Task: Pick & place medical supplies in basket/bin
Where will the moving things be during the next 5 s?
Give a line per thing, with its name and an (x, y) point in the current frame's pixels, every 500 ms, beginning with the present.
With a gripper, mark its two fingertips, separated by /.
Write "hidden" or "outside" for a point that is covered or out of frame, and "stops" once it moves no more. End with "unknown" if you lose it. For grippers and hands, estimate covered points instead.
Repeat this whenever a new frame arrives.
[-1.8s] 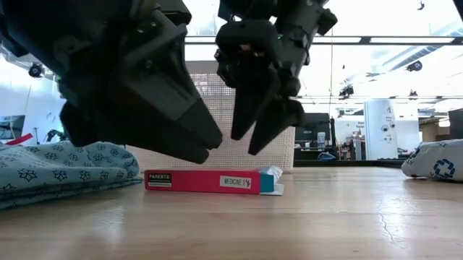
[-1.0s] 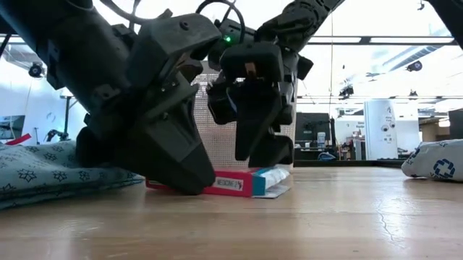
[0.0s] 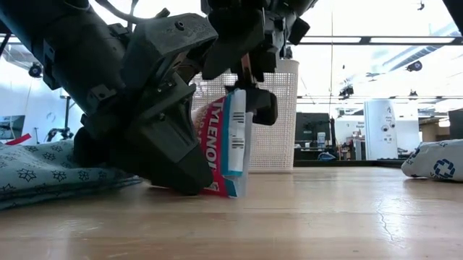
red Tylenol medicine box: (200, 147) (204, 152) (203, 152) (203, 152) (203, 152) (204, 152) (207, 152) (192, 106) (183, 45) (225, 48) hidden
folded blue patterned gown: (64, 172) (64, 172) (63, 172) (60, 170) (56, 166) (56, 165) (59, 166) (63, 169) stops
robot's left gripper: (193, 193)/(205, 189) (192, 194)/(204, 190) (188, 195)/(199, 191) (178, 193)/(189, 188) (150, 184)/(160, 179) (143, 183)/(153, 177) (137, 171)/(147, 164) (129, 126)/(137, 114) outside outside (171, 23)/(179, 10)
robot's right gripper: (207, 89)/(218, 126) (216, 112)/(228, 138) (210, 120)/(223, 140) (194, 100)/(210, 120) (197, 115)/(213, 130) (192, 124)/(210, 135) (195, 156)/(212, 162) (193, 142)/(197, 144) (180, 36)/(181, 37) (228, 55)/(228, 55) (228, 86)/(235, 92)

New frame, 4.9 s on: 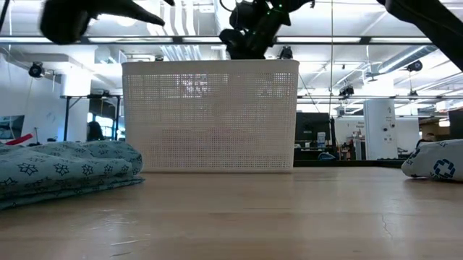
white Vakly packet with blue logos: (447, 161) (447, 161) (447, 161) (447, 161) (447, 161) (447, 161) (447, 161) (447, 161) (447, 161) (446, 155) (413, 161)
robot's left gripper: (163, 18)/(172, 4) (183, 37)/(192, 27) (193, 61)/(198, 54) (191, 72)/(195, 68) (194, 73)/(197, 70) (194, 74)/(198, 69) (201, 54)/(205, 49) (210, 14)/(215, 8) (214, 4)/outside outside outside
robot's right gripper: (227, 86)/(232, 90) (220, 50)/(229, 62) (246, 51)/(256, 64) (295, 52)/(305, 65) (386, 80)/(405, 82) (434, 112)/outside (456, 122)/outside outside outside outside (416, 146)/(416, 146)

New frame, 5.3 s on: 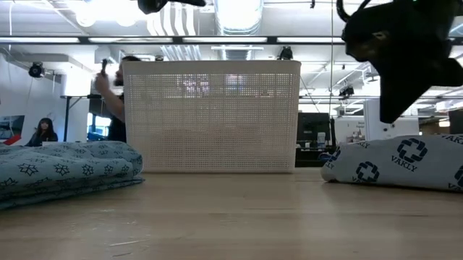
white Vakly packet with blue logos: (405, 162) (405, 162) (405, 162) (342, 169) (243, 173) (194, 174) (194, 174) (194, 174) (207, 169) (234, 162) (247, 158)
robot's left gripper: (205, 3)/outside outside (147, 8)/outside (95, 68)/(104, 49) (72, 170)/(85, 155) (123, 121)/(133, 105) (157, 120)/(166, 107) (159, 136)/(176, 116) (168, 165)/(193, 142) (195, 156)/(221, 137) (197, 156)/(224, 135)
robot's right gripper: (380, 131)/(380, 131) (410, 142)/(410, 142) outside (440, 190)/(440, 190) (291, 165)/(291, 165) (227, 135)/(233, 144) (241, 124)/(259, 150) (230, 130)/(251, 156) (247, 161)/(268, 183) (280, 190)/(298, 205) (281, 192)/(298, 206)

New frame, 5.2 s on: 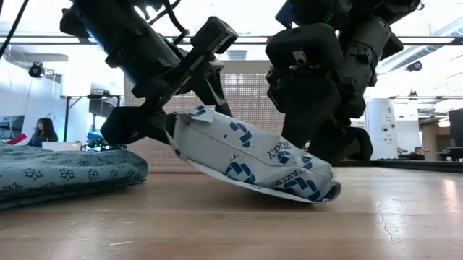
white Vakly packet with blue logos: (250, 157) (258, 163) (259, 157) (256, 159) (258, 161) (264, 158) (270, 156) (272, 137) (259, 51) (246, 14) (236, 51)
robot's left gripper: (207, 152)/(233, 129) (215, 155)/(241, 131) (214, 137)/(239, 111) (182, 138)/(208, 118) (186, 155)/(218, 130) (199, 177)/(233, 150) (220, 166)/(251, 136) (231, 151)/(255, 127) (230, 74)/(245, 48) outside (201, 20)/(211, 11)
robot's right gripper: (287, 197)/(303, 210) (283, 196)/(299, 210) (288, 203)/(303, 217) (285, 202)/(299, 216) (285, 203)/(298, 217) (288, 209)/(301, 221) (295, 213)/(307, 226) (288, 183)/(297, 200) (302, 115)/(306, 135) outside/(312, 3) (314, 4)/(316, 29)

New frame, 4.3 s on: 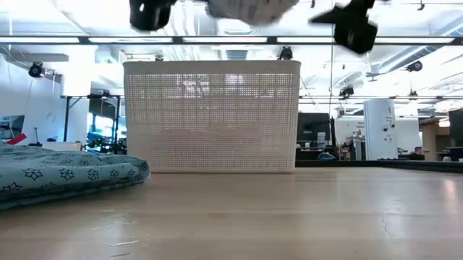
white Vakly packet with blue logos: (250, 0) (240, 36) (229, 72) (223, 94) hidden hidden hidden hidden hidden hidden hidden
robot's left gripper: outside outside (204, 58)/(215, 52) (203, 70)/(216, 66) (204, 51)/(222, 44) (222, 6)/outside outside outside (147, 9)/outside (117, 24)/outside (123, 52)/(111, 20)
robot's right gripper: (305, 8)/(304, 42) outside/(321, 17) (310, 18)/(313, 43) (311, 19)/(314, 44) (312, 18)/(314, 44) outside/(305, 23) outside outside/(349, 0) outside (351, 2)/(339, 26) (372, 8)/(357, 30)

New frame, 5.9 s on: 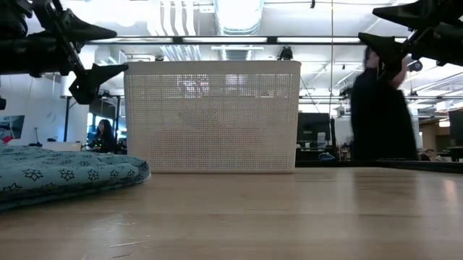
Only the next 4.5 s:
robot's left gripper: (129, 74)/(122, 47) (130, 90)/(126, 65) (130, 105)/(128, 82) (129, 115)/(128, 93) (129, 116)/(128, 95) stops

